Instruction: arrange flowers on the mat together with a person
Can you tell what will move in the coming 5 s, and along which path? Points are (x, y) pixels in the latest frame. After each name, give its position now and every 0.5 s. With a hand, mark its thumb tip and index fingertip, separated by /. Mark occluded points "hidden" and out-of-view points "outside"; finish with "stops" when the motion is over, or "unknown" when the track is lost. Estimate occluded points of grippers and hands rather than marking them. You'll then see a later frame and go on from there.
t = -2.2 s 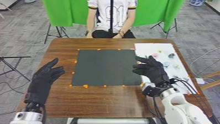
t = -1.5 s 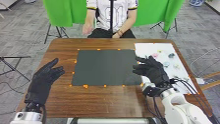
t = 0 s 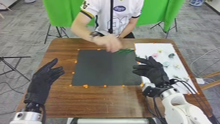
green leafy sprig: (124, 51) (111, 59) (99, 67) (86, 75) stops
right robot hand: (150, 57)/(135, 59) (150, 57)/(135, 59) (150, 58)/(135, 59) (150, 58)/(135, 59) (150, 57)/(136, 58) (153, 58)/(141, 59) (169, 65)/(158, 64) (184, 72)/(175, 70) (183, 76)/(177, 75) (183, 80)/(179, 81) (182, 80)/(180, 79)
human hand on the left: (116, 49)/(121, 48) (108, 57)/(110, 59) (99, 66)/(99, 70) (90, 74)/(89, 80) (89, 52)/(87, 57) (88, 35)/(85, 38) (91, 36)/(88, 39) (93, 37)/(91, 40) stops

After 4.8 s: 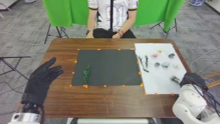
olive branching sprig: (180, 82) (175, 70) (124, 61) (101, 72) (101, 73) (100, 74) stops
left robot hand: (55, 58)/(61, 67) (54, 58)/(60, 67) (52, 56)/(57, 65) (52, 55)/(58, 64) (55, 54)/(61, 64) (59, 54)/(64, 63) (59, 55)/(64, 64) (57, 56)/(63, 65) (54, 57)/(60, 66) (49, 56)/(55, 66) (45, 56)/(52, 66)
right robot hand: (183, 83)/(180, 84) (181, 75)/(178, 73) (133, 63)/(128, 63) (107, 71)/(103, 71) (107, 72)/(103, 72) (107, 73)/(103, 73) (105, 69)/(99, 71) (102, 64)/(94, 68) (111, 58)/(100, 63) (138, 53)/(123, 56) (159, 50)/(142, 50)
human hand on the left: (93, 37)/(91, 40) (93, 37)/(91, 40) (93, 37)/(91, 40) (93, 37)/(91, 40) (93, 37)/(91, 40) (93, 37)/(91, 40) (93, 37)/(91, 40) (93, 37)/(91, 40) (93, 36)/(91, 39) (94, 34)/(92, 37) (100, 35)/(99, 38)

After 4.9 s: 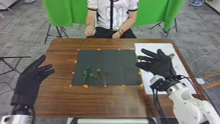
dark forked sprig: (144, 64) hidden hidden (125, 73) (123, 75) stops
left robot hand: (44, 56)/(52, 66) (47, 55)/(54, 65) (49, 55)/(56, 65) (49, 55)/(56, 65) (50, 55)/(57, 65) (50, 56)/(57, 66) (50, 57)/(57, 66) (51, 57)/(58, 67) (51, 57)/(58, 66) (52, 56)/(58, 66) (52, 56)/(59, 65)
right robot hand: (159, 50)/(142, 50) (160, 50)/(142, 50) (161, 51)/(143, 50) (160, 50)/(142, 50) (158, 51)/(141, 51) (157, 52)/(142, 51) (156, 52)/(145, 52) (157, 54)/(150, 57) (158, 58)/(152, 62) (157, 64)/(153, 66) (158, 66)/(155, 68)
human hand on the left: (95, 32)/(92, 35) (123, 48)/(124, 50) (145, 61)/(150, 62) (126, 69)/(125, 73) (119, 69)/(118, 73) (102, 49)/(99, 52) (92, 37)/(89, 40) stops

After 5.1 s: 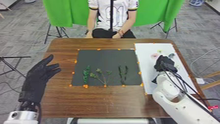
pale blue flower: hidden (166, 64) (166, 64) (166, 64) (166, 64) (166, 64) (166, 64) (166, 64) (166, 64) (166, 64) (157, 53)
left robot hand: (52, 55)/(59, 65) (49, 50)/(56, 60) (52, 39)/(59, 49) (57, 38)/(62, 47) (57, 41)/(62, 50) (51, 45)/(57, 54) (46, 49)/(52, 59) (42, 52)/(49, 62) (42, 54)/(49, 64) (42, 56)/(49, 65) (42, 56)/(48, 65)
right robot hand: (158, 66)/(155, 68) (117, 59)/(114, 61) (80, 72)/(77, 74) (82, 73)/(79, 75) (89, 69)/(85, 71) (102, 59)/(94, 62) (115, 50)/(104, 53) (127, 46)/(114, 49) (136, 50)/(124, 52) (146, 55)/(135, 54) (148, 56)/(137, 55)
human hand on the left: (92, 37)/(90, 40) (92, 37)/(90, 40) (92, 37)/(90, 40) (92, 37)/(90, 40) (92, 37)/(90, 40) (92, 37)/(90, 40) (92, 37)/(90, 40) (104, 41)/(103, 43) (132, 51)/(135, 52) (160, 61)/(167, 62) (156, 51)/(160, 53)

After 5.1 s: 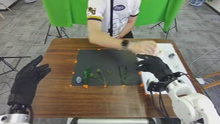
pale blue flower: (155, 50) (90, 60) (89, 61) stops
cream white flower: (176, 66) (176, 66) hidden hidden hidden (176, 66) hidden hidden (134, 47) (119, 55) (94, 69)
right robot hand: (148, 56)/(136, 55) (147, 56)/(136, 56) (153, 55)/(144, 54) (159, 54)/(152, 51) (166, 56)/(161, 54) (175, 61)/(169, 61) (177, 65)/(173, 65) (176, 65)/(173, 66) (154, 53)/(150, 56) (123, 54)/(120, 55) (96, 66)/(93, 64)
human hand on the left: (154, 48)/(156, 51) (91, 57)/(88, 61) (92, 49)/(89, 52) (92, 40)/(90, 43) (93, 37)/(91, 40) stops

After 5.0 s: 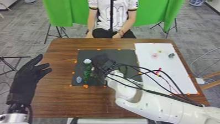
cream white flower: (94, 69) (95, 73) (95, 74) (98, 77) stops
pink flower: (155, 55) (155, 55) (155, 55) (155, 55) (155, 55) hidden (155, 55) (155, 55) (148, 56) (113, 61) (105, 70)
left robot hand: (42, 55)/(49, 64) (43, 55)/(49, 64) (44, 56)/(50, 64) (44, 59)/(50, 67) (46, 60)/(52, 69) (43, 62)/(49, 71) (46, 61)/(52, 70) (46, 62)/(52, 70) stops
right robot hand: (96, 66)/(93, 64) (96, 71)/(92, 69) (97, 70)/(92, 66) (98, 62)/(93, 61) (107, 53)/(103, 61) (133, 42)/(120, 45) (145, 54)/(132, 54) stops
human hand on the left: (93, 37)/(91, 40) (93, 37)/(91, 40) (93, 37)/(91, 40) (93, 37)/(91, 40) (93, 37)/(91, 40) (104, 32)/(103, 36) (110, 28)/(109, 31) (113, 28)/(113, 31) (147, 50)/(150, 53) (116, 56)/(115, 61) (107, 59)/(107, 63)

